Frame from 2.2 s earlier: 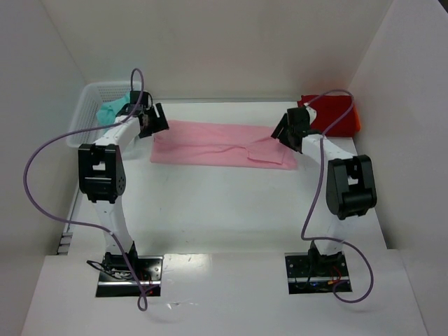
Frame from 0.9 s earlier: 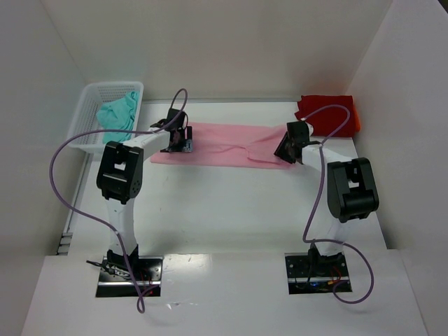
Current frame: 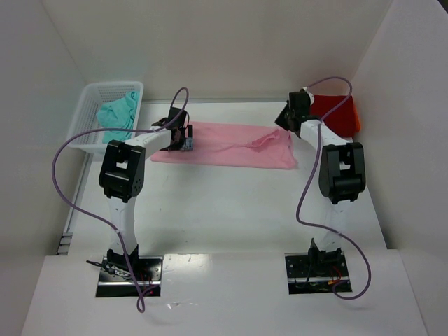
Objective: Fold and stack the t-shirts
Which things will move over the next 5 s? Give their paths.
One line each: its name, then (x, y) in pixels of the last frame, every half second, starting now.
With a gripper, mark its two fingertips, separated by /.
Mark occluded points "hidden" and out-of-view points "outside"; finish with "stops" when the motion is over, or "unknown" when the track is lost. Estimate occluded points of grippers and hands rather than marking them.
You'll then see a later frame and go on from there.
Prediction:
left gripper: (190, 125)/(183, 127) (190, 125)/(183, 127) (190, 125)/(183, 127) (190, 125)/(183, 127) (190, 125)/(183, 127) (190, 125)/(183, 127) (190, 125)/(183, 127) (190, 125)/(183, 127) (190, 125)/(183, 127) (178, 119)/(172, 120) (176, 113)/(169, 115)
right gripper: (276, 123)/(283, 129) (272, 123)/(281, 129) (273, 138)/(281, 142) (267, 136)/(275, 140) (260, 132)/(268, 135) (264, 129)/(271, 133) (270, 132)/(278, 136) (270, 137)/(277, 139) (274, 136)/(281, 138) (277, 136)/(284, 140) (278, 145)/(285, 150)

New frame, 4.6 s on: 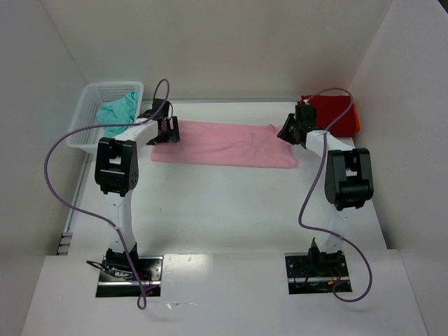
left gripper: (175, 117)/(168, 118) (176, 111)/(169, 114) (173, 106)/(166, 109) (172, 106)/(165, 109) (175, 107)/(168, 110) (177, 109)/(170, 112) (179, 104)/(171, 105) (189, 104)/(180, 103) (194, 122)/(184, 118) (200, 135)/(192, 129) (206, 142)/(198, 136)
right gripper: (278, 136)/(285, 141) (278, 148)/(285, 153) (279, 149)/(286, 153) (280, 151)/(287, 155) (281, 152)/(287, 155) (281, 153)/(288, 156) (284, 155)/(290, 160) (286, 160)/(292, 166) (281, 141)/(289, 149) (269, 139)/(278, 144) (264, 140)/(273, 144)

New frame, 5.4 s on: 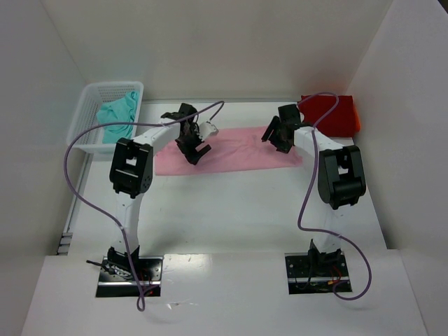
pink t-shirt: (227, 150) (234, 167) (235, 182) (234, 188) (232, 182) (225, 178) (213, 179) stops
left gripper: (210, 146)/(202, 140) (225, 170)/(216, 163) (233, 187)/(224, 180) (236, 192)/(227, 185) (235, 182)/(225, 176) (232, 175)/(221, 170) (229, 173)/(218, 169) (213, 163)/(201, 162) (198, 157)/(186, 157) (195, 155)/(183, 157) (194, 155)/(182, 156)
right gripper: (262, 141)/(272, 145) (263, 139)/(272, 144) (265, 139)/(274, 144) (261, 145)/(270, 149) (253, 139)/(262, 142) (236, 133)/(245, 135) (214, 132)/(223, 133) (226, 139)/(235, 141) (233, 147)/(242, 149) (230, 141)/(238, 143) (227, 137)/(235, 139)

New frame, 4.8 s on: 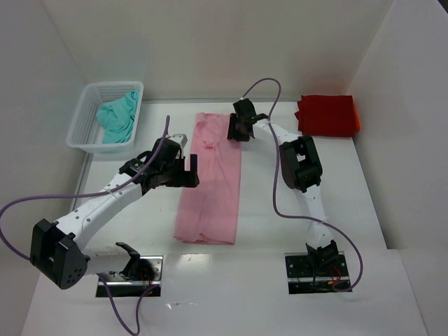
left gripper: (194, 155)/(182, 156) (195, 155)/(183, 157) (195, 156)/(183, 157) (184, 161)/(172, 163) (181, 157)/(172, 160) (179, 153)/(173, 155) (175, 155)/(167, 159) (172, 158)/(162, 164) (177, 170)/(167, 175) (177, 165)/(168, 170) (180, 157)/(169, 162)
right gripper: (228, 138)/(236, 140) (224, 135)/(233, 136) (220, 132)/(229, 133) (237, 156)/(251, 158) (245, 169)/(261, 175) (253, 181)/(271, 190) (252, 186)/(271, 194) (252, 192)/(272, 200) (251, 205)/(270, 214) (245, 203)/(264, 212) (240, 182)/(253, 186)

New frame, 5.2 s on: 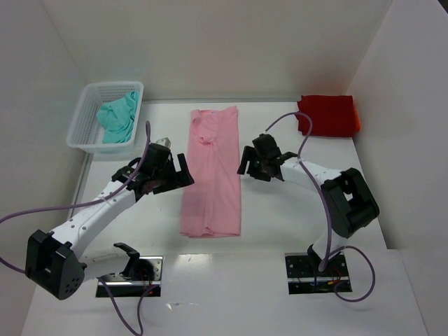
pink t-shirt: (212, 173) (212, 173) (212, 173) (212, 173) (212, 173) (212, 173) (212, 173) (212, 173) (212, 173) (216, 172) (229, 173)
left gripper: (181, 154)/(170, 158) (180, 153)/(170, 157) (179, 152)/(169, 156) (178, 151)/(168, 156) (177, 151)/(167, 155) (176, 150)/(166, 155) (174, 150)/(165, 154) (169, 149)/(160, 154) stops
right gripper: (238, 173)/(249, 174) (236, 171)/(246, 173) (234, 169)/(242, 171) (236, 168)/(243, 170) (237, 167)/(243, 169) (239, 167)/(245, 168) (224, 151)/(233, 153) (211, 154)/(222, 155) (210, 164)/(221, 164) (214, 163)/(225, 164) (227, 161)/(237, 163)

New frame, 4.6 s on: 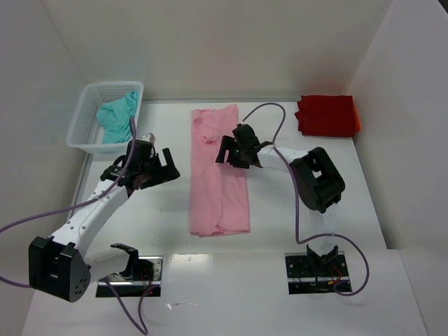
pink t-shirt: (218, 171) (233, 174) (239, 179) (240, 179) (240, 181) (240, 182) (240, 182) (240, 182) (240, 182) (243, 181) (244, 180)
left gripper: (166, 148)/(156, 154) (168, 150)/(158, 155) (171, 149)/(161, 154) (177, 147)/(167, 151) (186, 139)/(176, 143) (201, 132)/(191, 136) (204, 129)/(195, 132) (208, 133)/(199, 136) (207, 135)/(197, 138) (207, 136)/(197, 139) (208, 141)/(198, 144)
right gripper: (216, 162)/(227, 163) (230, 161)/(241, 163) (237, 165)/(247, 167) (236, 166)/(246, 167) (233, 166)/(244, 169) (255, 149)/(265, 153) (238, 126)/(252, 130) (234, 134)/(247, 136) (235, 131)/(247, 133) (241, 130)/(254, 133) (249, 129)/(263, 133)

